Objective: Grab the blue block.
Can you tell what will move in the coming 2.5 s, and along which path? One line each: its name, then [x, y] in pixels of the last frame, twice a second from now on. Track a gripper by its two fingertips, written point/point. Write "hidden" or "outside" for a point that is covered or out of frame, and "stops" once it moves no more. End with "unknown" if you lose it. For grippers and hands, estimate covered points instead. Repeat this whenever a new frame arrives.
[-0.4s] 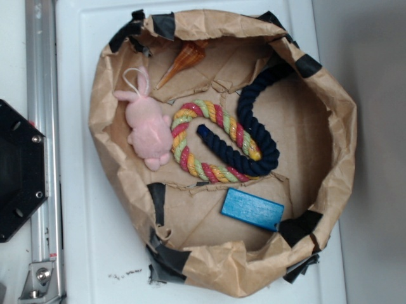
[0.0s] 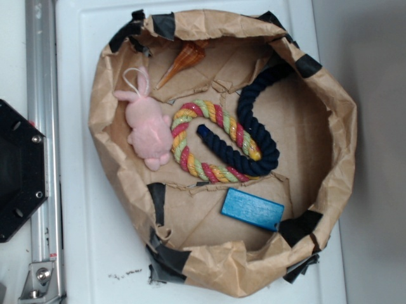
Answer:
multicolored rope: [213, 142] [213, 142] [213, 142] [213, 142] [208, 136] [203, 130]
dark blue rope: [251, 125] [251, 125] [251, 125] [251, 125] [247, 120] [242, 114]
robot's right gripper: outside [171, 98]/[171, 192] [269, 118]/[251, 187] [276, 175]/[244, 226] [263, 188]/[246, 238] [242, 148]/[237, 189]

